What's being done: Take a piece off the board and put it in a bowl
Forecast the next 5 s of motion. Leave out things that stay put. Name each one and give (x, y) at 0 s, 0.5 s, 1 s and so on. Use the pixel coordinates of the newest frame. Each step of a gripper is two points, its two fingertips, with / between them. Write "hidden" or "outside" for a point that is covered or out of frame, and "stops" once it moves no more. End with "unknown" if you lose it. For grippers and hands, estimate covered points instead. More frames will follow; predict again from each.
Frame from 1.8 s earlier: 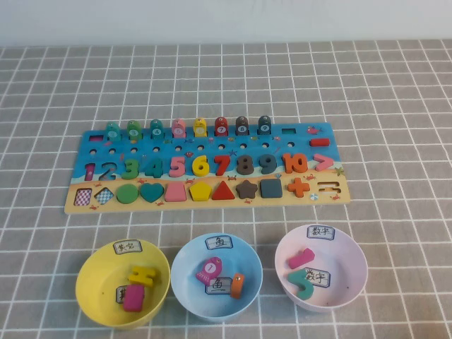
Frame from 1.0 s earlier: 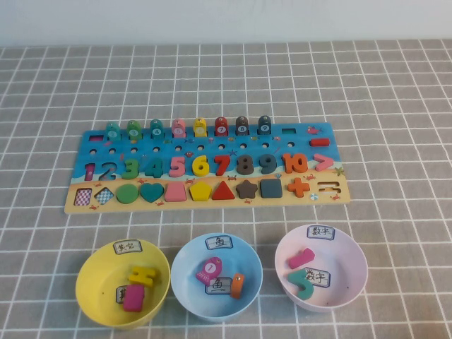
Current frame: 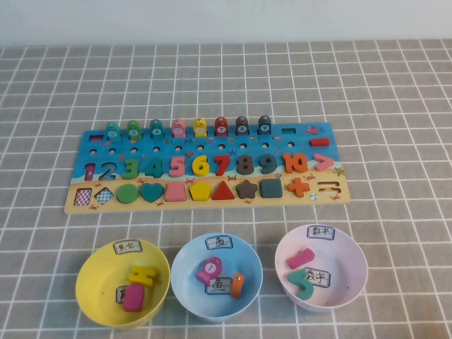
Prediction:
robot's left gripper: outside outside (10, 232)/(10, 232) (76, 157)/(76, 157) (116, 112)/(116, 112) (118, 107)/(125, 107) (102, 109)/(121, 109) (104, 112)/(124, 112) (107, 124)/(126, 124) (110, 129)/(129, 128) (110, 126)/(129, 125)

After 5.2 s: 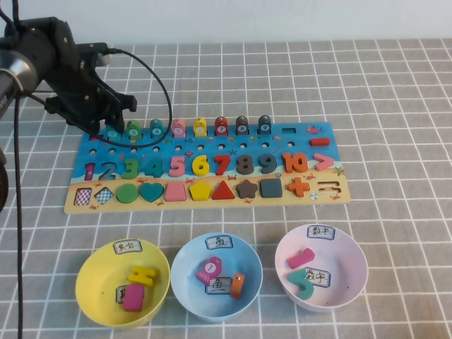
teal fish piece: (113, 131) (113, 131) (111, 131) (109, 131) (109, 131) (109, 131) (107, 123) (105, 116) (96, 91) (66, 99) (69, 196)
robot's left gripper: (110, 126)/(129, 125) (111, 131)/(130, 129) (114, 131)/(126, 129) (113, 133)/(126, 132) (109, 122)/(122, 121) (112, 127)/(124, 126) (113, 126)/(124, 125) (112, 120)/(123, 119) (103, 92)/(115, 92) (65, 70)/(81, 72) (53, 191)/(70, 193)

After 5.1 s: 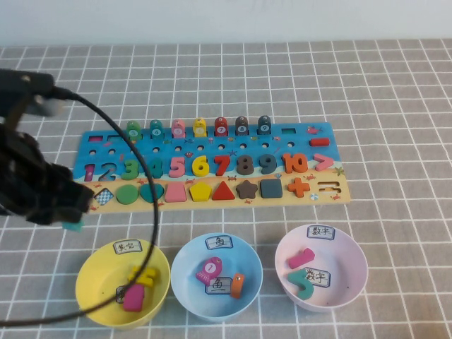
teal fish piece: (71, 219) (173, 259) (202, 275) (205, 277) (199, 283) (199, 290) (219, 292) stops
robot's left gripper: (67, 206)/(83, 209) (178, 247)/(192, 255) (207, 263)/(220, 272) (211, 267)/(223, 275) (204, 273)/(217, 280) (197, 281)/(212, 291) (205, 266)/(223, 277) (214, 231)/(214, 231) (172, 252)/(173, 252) (157, 266)/(157, 266) (115, 250)/(115, 250)

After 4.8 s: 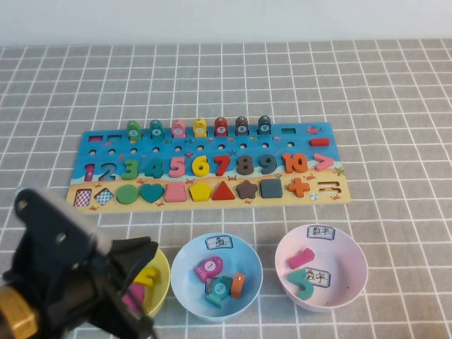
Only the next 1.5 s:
robot's left gripper: (159, 252)/(159, 252) outside outside outside

